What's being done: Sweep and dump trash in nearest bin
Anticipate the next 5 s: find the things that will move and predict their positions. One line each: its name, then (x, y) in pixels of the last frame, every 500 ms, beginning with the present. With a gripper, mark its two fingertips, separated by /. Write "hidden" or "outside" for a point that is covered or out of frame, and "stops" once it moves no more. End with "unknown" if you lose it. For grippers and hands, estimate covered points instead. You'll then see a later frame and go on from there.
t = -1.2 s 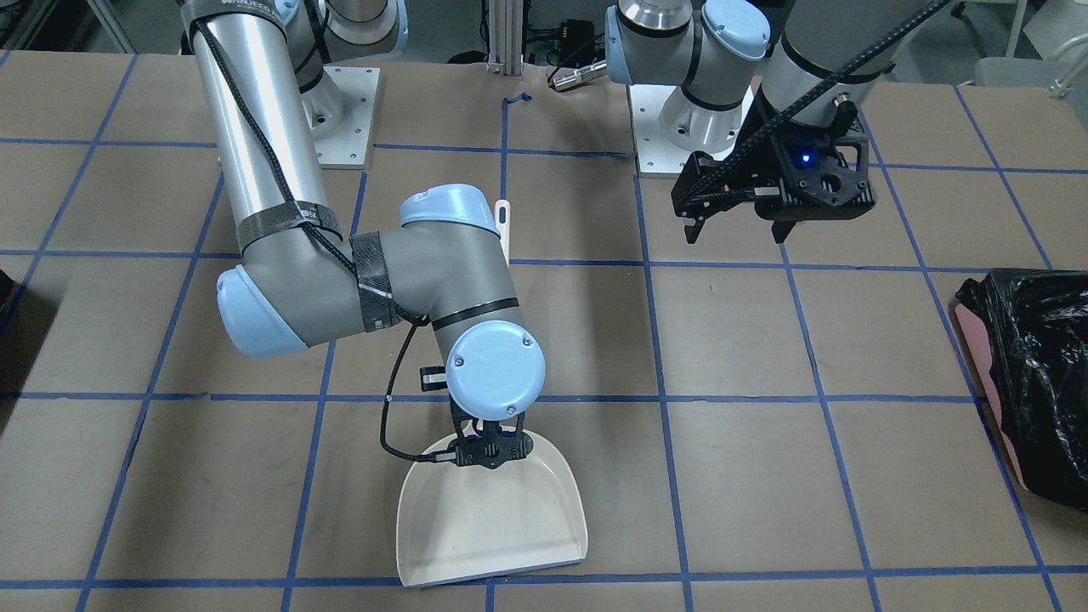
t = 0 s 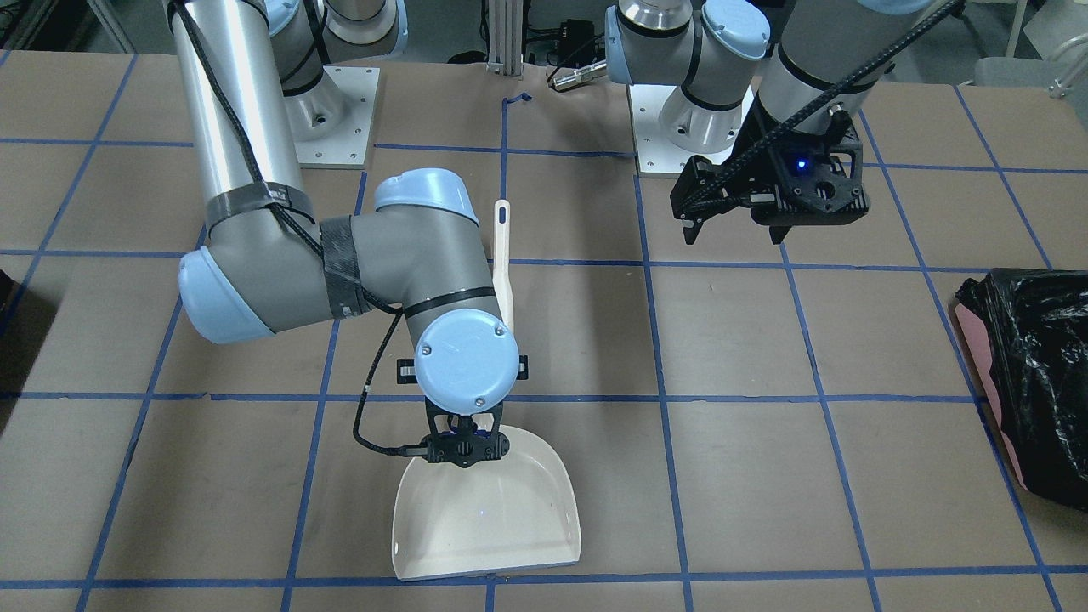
robot's left gripper: (769, 239)/(691, 240) (765, 239)/(689, 245) (764, 241)/(687, 247) (775, 222)/(694, 217) (776, 209)/(695, 204) stops
robot's right gripper: (478, 357)/(407, 357) (381, 277)/(297, 268) (334, 207)/(246, 198) (325, 214)/(233, 206) stops

